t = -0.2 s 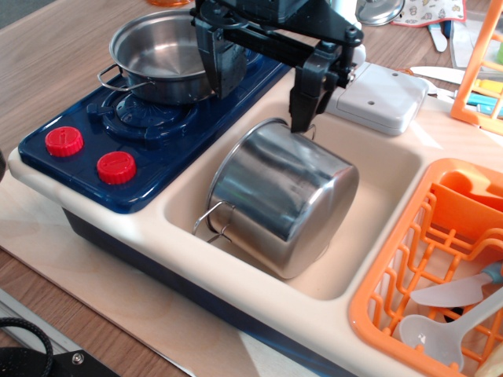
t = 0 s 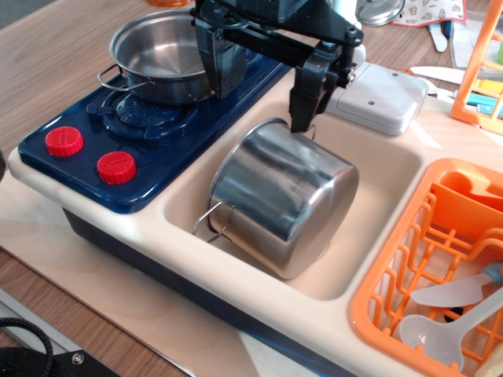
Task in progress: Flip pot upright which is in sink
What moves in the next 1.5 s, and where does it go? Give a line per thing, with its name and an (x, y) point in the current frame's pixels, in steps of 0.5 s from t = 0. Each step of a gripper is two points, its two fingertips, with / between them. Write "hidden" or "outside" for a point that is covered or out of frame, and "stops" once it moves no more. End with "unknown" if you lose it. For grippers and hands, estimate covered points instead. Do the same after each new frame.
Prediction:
tall steel pot: (281, 198) (281, 198) (286, 198) (299, 203)
black robot gripper: (222, 98)/(296, 133) (224, 125)/(294, 143) (236, 151)/(312, 166) (281, 178)/(344, 196)

